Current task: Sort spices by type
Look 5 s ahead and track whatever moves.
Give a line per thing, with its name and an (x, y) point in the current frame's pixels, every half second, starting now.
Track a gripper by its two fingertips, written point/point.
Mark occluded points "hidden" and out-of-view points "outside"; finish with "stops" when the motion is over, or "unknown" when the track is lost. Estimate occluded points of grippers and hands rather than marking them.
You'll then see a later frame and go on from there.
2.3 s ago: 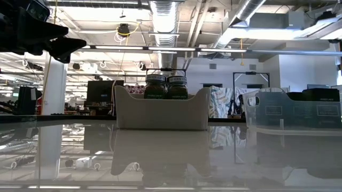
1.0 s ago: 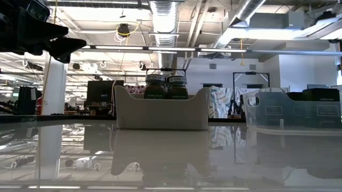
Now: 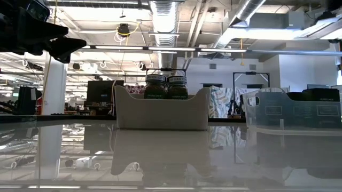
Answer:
green black pepper tin: hidden (332, 78) (250, 53) (239, 41) (250, 35) (307, 59) (316, 88) (318, 98) (319, 106) stops
robot's right gripper: outside outside (234, 35)/(251, 45) (235, 27)/(252, 29) (245, 25)/(262, 25) (296, 39)/(321, 38) (299, 77)/(329, 77) (295, 81)/(328, 82) (296, 82)/(341, 82) (292, 43)/(328, 49) (313, 20)/(290, 39)

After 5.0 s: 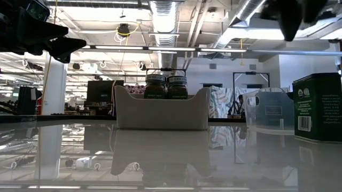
green black pepper tin: (319, 108) (319, 108) (319, 108) (319, 108) (320, 107) (326, 102) (265, 52) (271, 67) (274, 87) (279, 100) (279, 107)
robot's right gripper: (313, 20)/(290, 39) outside/(304, 40) (322, 59)/(283, 57) (336, 61)/(286, 60) outside/(294, 84) (329, 92)/(302, 90) (274, 43)/(262, 47) (276, 58)/(267, 62) (279, 80)/(272, 82) (282, 92)/(276, 93) (279, 97)/(274, 98)

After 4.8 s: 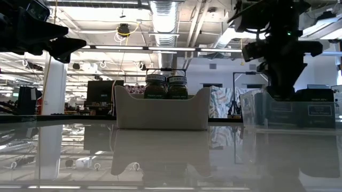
green black pepper tin: (280, 106) (277, 108) (277, 102) (281, 105) (273, 109) stops
robot's right gripper: (281, 97)/(276, 98) (279, 97)/(272, 98) (279, 89)/(273, 91) (280, 90)/(275, 92) (274, 98)/(270, 99) (274, 98)/(270, 99) (275, 98)/(269, 99) (275, 88)/(270, 90) (236, 56)/(236, 65) (225, 86)/(223, 88) (234, 106)/(228, 105)

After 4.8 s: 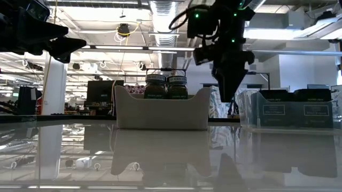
green black pepper tin: (273, 109) (277, 109) (280, 109) (284, 109) stops
robot's right gripper: (226, 100)/(222, 100) (242, 105)/(233, 104) (260, 103)/(247, 103) (247, 89)/(237, 90) (250, 35)/(245, 42) (271, 55)/(268, 62) (271, 57)/(265, 64) (273, 66)/(266, 74) (274, 46)/(264, 57) (277, 44)/(266, 56) (291, 68)/(279, 78)

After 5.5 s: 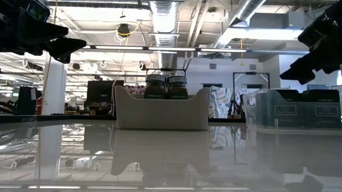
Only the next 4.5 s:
robot's left gripper: (84, 40)/(68, 28) (84, 40)/(68, 28) (84, 40)/(68, 28) (84, 40)/(68, 28) (88, 43)/(78, 33) (90, 54)/(91, 48) stops

